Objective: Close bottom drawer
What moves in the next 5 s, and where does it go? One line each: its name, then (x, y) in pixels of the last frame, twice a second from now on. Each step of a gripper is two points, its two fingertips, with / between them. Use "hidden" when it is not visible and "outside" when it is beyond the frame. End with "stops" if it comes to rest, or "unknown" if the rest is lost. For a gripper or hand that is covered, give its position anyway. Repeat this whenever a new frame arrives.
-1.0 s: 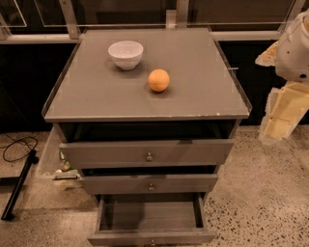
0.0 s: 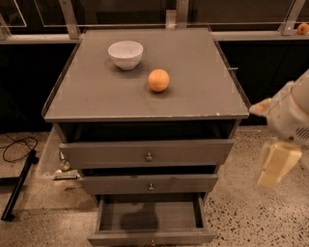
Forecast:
robot gripper with yellow fingers: (250, 110)/(263, 187) (236, 158)/(242, 209) (223, 198)/(223, 212) (222, 198)/(222, 210) (218, 206)/(218, 215) (211, 217)/(212, 222) (208, 223)/(209, 227) (206, 227)/(207, 231) (205, 230)/(206, 234) (202, 237)/(203, 240) (199, 241)/(200, 245)

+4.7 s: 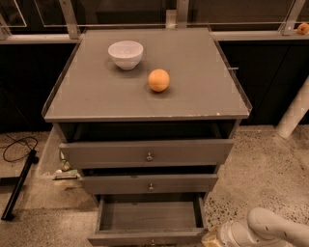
gray wooden drawer with brass knob: (152, 219) (152, 219) (152, 219) (152, 219) (152, 219) (151, 217) (152, 214) (152, 213) (152, 213) (151, 209) (151, 201)
robot gripper with yellow fingers: (201, 239)/(203, 243) (197, 242)/(199, 245) (194, 242)/(196, 245) (191, 240)/(193, 243) (189, 237)/(190, 241) (186, 237)/(187, 241) (186, 236)/(187, 239) (185, 234)/(186, 237) (186, 232)/(185, 241) (187, 225)/(183, 245) (190, 209)/(182, 245)

